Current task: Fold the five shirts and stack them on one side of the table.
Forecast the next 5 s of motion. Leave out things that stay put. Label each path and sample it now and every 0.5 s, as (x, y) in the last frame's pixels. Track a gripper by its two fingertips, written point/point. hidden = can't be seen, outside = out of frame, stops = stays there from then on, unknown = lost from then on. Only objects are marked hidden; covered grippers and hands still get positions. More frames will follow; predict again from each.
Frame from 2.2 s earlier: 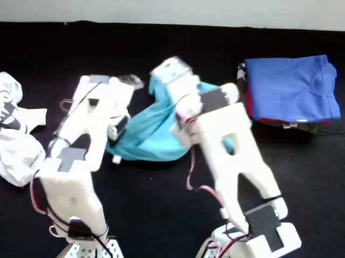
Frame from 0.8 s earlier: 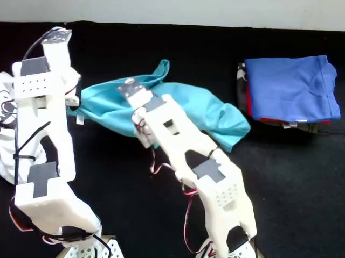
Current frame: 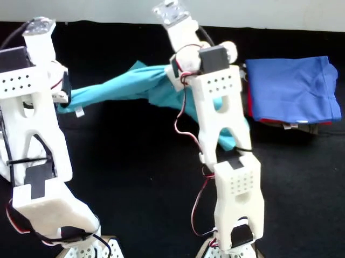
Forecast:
turquoise printed T-shirt: (170, 98) (156, 110) (151, 126) (150, 127) (149, 125) (151, 120) (151, 117) (147, 117) (137, 116) (127, 115) (126, 115)
left gripper: (61, 108)/(58, 106) (45, 111)/(42, 109) (51, 128)/(48, 126) (50, 132)/(47, 130) (49, 133)/(46, 131) (51, 135)/(47, 132) (47, 132)/(44, 130) (38, 125)/(35, 123) (24, 122)/(21, 120) (13, 123)/(9, 121) (13, 123)/(10, 121)
right gripper: (181, 77)/(184, 76) (170, 101)/(174, 98) (165, 154)/(172, 149) (168, 165)/(181, 155) (185, 145)/(194, 139) (200, 110)/(204, 108) (194, 95)/(203, 91) (164, 127)/(179, 118) (146, 156)/(159, 146) (142, 157)/(154, 148) (143, 154)/(155, 144)

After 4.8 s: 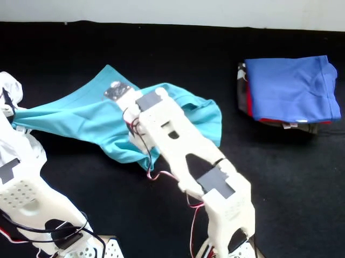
turquoise printed T-shirt: (127, 115) (125, 116) (124, 117) (124, 116) (123, 115) (127, 111) (140, 107) (150, 103) (153, 94) (160, 104) (145, 128)
left gripper: (13, 123)/(10, 121) (13, 123)/(10, 121) (13, 123)/(10, 121) (15, 126)/(12, 124) (19, 129)/(15, 127) (31, 134)/(28, 131) (37, 119)/(34, 117) (29, 100)/(26, 98) (11, 80)/(8, 78) (20, 87)/(16, 85) (28, 110)/(24, 108)
right gripper: (146, 149)/(159, 139) (139, 160)/(148, 153) (132, 171)/(136, 168) (137, 161)/(141, 159) (145, 147)/(149, 144) (165, 118)/(169, 116) (205, 83)/(210, 80) (236, 60)/(243, 56) (261, 27)/(272, 20) (290, 16)/(299, 12) (251, 65)/(263, 58)

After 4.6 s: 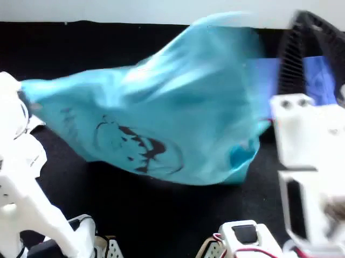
turquoise printed T-shirt: (162, 108) (140, 133) (119, 159) (121, 163) (139, 152) (157, 142) (163, 139) (165, 139) (166, 139) (167, 138) (170, 133)
left gripper: (23, 90)/(19, 88) (29, 114)/(26, 112) (36, 139)/(33, 137) (45, 150)/(42, 148) (56, 153)/(53, 151) (66, 156)/(63, 154) (73, 158)/(70, 156) (78, 159)/(74, 157) (79, 158)/(75, 156) (78, 158)/(75, 155) (77, 155)/(73, 153)
right gripper: (296, 16)/(305, 12) (240, 77)/(252, 70) (183, 139)/(199, 127) (175, 152)/(190, 141) (199, 132)/(209, 126) (223, 112)/(228, 110) (222, 105)/(236, 103) (205, 107)/(224, 103) (177, 117)/(192, 112) (178, 114)/(184, 112) (196, 90)/(200, 88)

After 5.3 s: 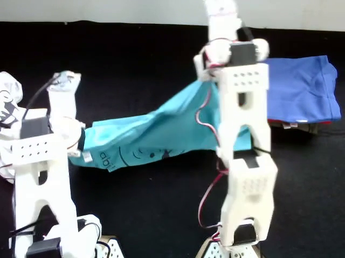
turquoise printed T-shirt: (172, 131) (170, 113) (175, 113) (167, 116) (175, 153) (177, 157) (179, 161) (169, 144) (151, 112) (153, 117) (156, 129)
left gripper: (76, 154)/(73, 152) (54, 111)/(51, 109) (56, 120)/(52, 118) (23, 118)/(18, 117) (22, 128)/(14, 128) (26, 133)/(18, 134) (29, 139)/(21, 139) (37, 115)/(30, 114) (51, 76)/(48, 74) (66, 93)/(63, 91) (74, 124)/(71, 122)
right gripper: (206, 76)/(210, 74) (238, 39)/(246, 37) (253, 37)/(264, 37) (275, 41)/(289, 42) (328, 69)/(342, 73) (325, 75)/(340, 79) (322, 81)/(338, 85) (286, 53)/(299, 54) (232, 13)/(239, 11) (223, 52)/(228, 49) (211, 108)/(215, 107)

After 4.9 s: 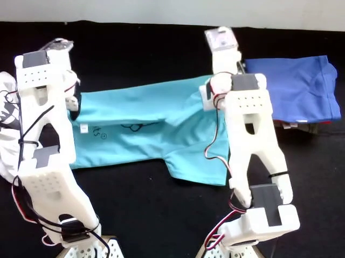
left gripper: (74, 119)/(71, 117) (73, 142)/(70, 140) (75, 152)/(71, 150) (73, 155)/(70, 153) (72, 157)/(68, 155) (72, 157)/(68, 155) (80, 155)/(64, 148) (78, 137)/(62, 131) (71, 150)/(60, 144) (70, 138)/(62, 134) (71, 121)/(63, 117)
right gripper: (211, 103)/(215, 102) (211, 126)/(215, 125) (214, 150)/(218, 149) (216, 159)/(220, 157) (218, 156)/(222, 155) (217, 161)/(222, 160) (217, 151)/(235, 149) (211, 129)/(230, 126) (212, 131)/(227, 127) (216, 116)/(225, 114) (214, 97)/(223, 96)

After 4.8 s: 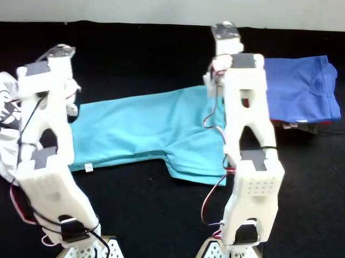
left gripper: (72, 122)/(62, 118) (71, 119)/(64, 116) (70, 116)/(65, 113) (72, 135)/(68, 133) (76, 155)/(72, 152) (79, 159)/(75, 157) stops
right gripper: (214, 96)/(224, 95) (214, 97)/(222, 96) (215, 98)/(220, 97) (209, 103)/(220, 101) (193, 116)/(209, 111) (184, 148)/(200, 140) (188, 171)/(195, 166) (177, 155)/(190, 147) (172, 169)/(184, 161) (173, 171)/(180, 166) (176, 170)/(182, 165)

